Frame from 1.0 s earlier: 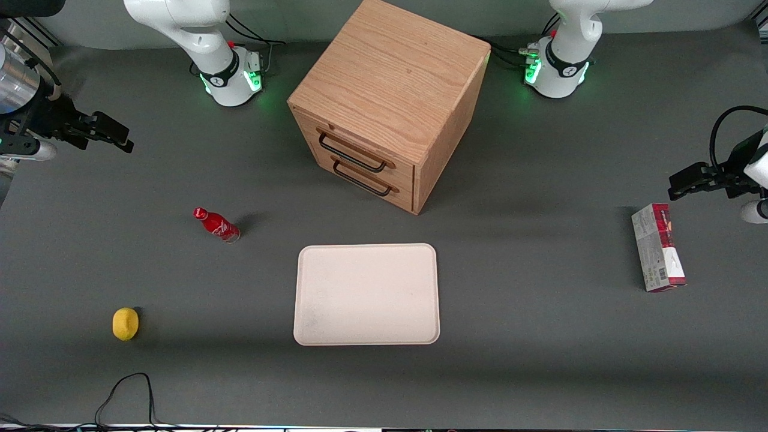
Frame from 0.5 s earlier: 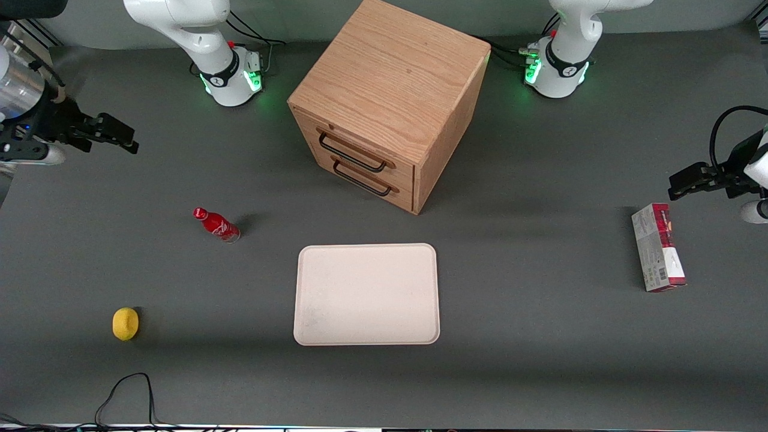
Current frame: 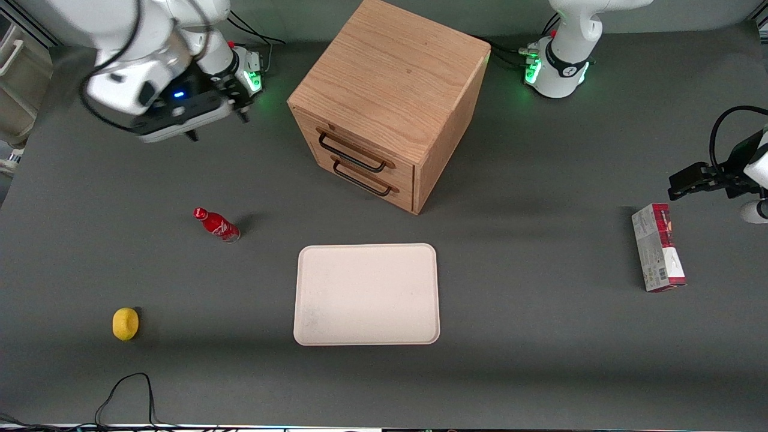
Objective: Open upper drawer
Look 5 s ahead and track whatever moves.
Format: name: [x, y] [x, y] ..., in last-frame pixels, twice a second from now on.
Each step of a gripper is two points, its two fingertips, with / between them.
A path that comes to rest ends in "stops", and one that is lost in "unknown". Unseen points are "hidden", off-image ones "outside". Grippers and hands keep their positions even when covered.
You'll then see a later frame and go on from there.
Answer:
wooden upper drawer with black handle: [379, 106] [379, 106] [379, 106] [379, 106] [379, 106] [377, 109] [373, 116] [367, 127] [351, 154] [336, 182] [326, 196]
gripper: [198, 136]/[244, 119] [259, 131]/[297, 102] [303, 154]/[326, 117] [323, 171]/[341, 134] [328, 184]/[346, 149] [332, 188]/[348, 154] [335, 192]/[350, 158] [313, 216]/[332, 183] [287, 249]/[309, 217] [262, 271]/[288, 240] [216, 281]/[250, 249]

